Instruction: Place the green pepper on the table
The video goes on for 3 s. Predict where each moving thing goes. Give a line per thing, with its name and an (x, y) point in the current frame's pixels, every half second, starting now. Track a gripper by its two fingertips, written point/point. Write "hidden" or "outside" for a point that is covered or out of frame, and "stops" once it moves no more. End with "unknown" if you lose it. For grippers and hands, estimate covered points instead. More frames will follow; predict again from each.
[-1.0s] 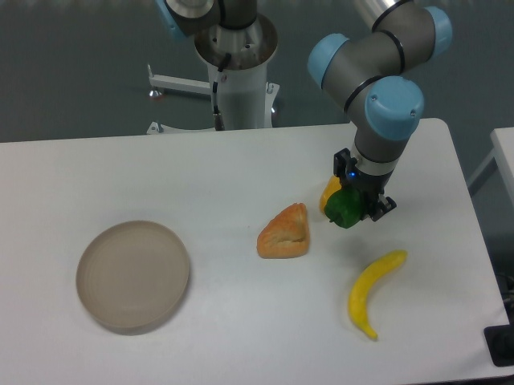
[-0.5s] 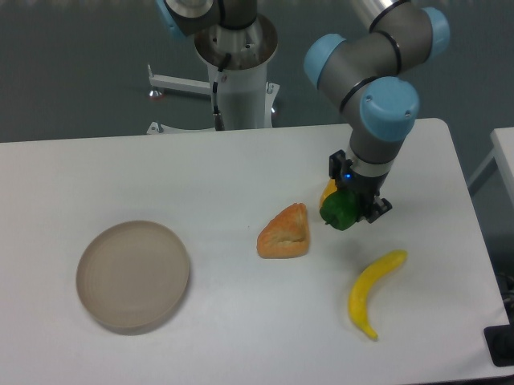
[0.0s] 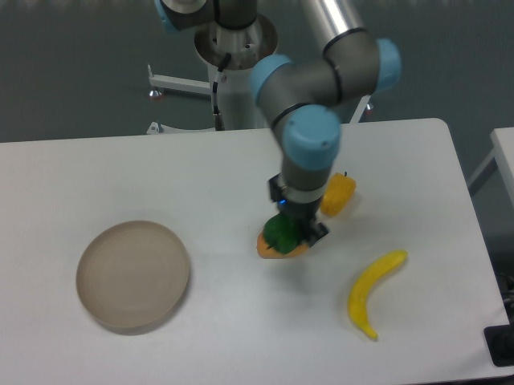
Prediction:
green pepper: (284, 233) (246, 266) (234, 284) (238, 285) stops
gripper: (296, 228)/(294, 226) (242, 277)/(240, 274) (255, 294)/(227, 264) (277, 294)/(246, 265) (341, 246)/(308, 216) (370, 216)/(341, 182) (368, 217)/(341, 184)

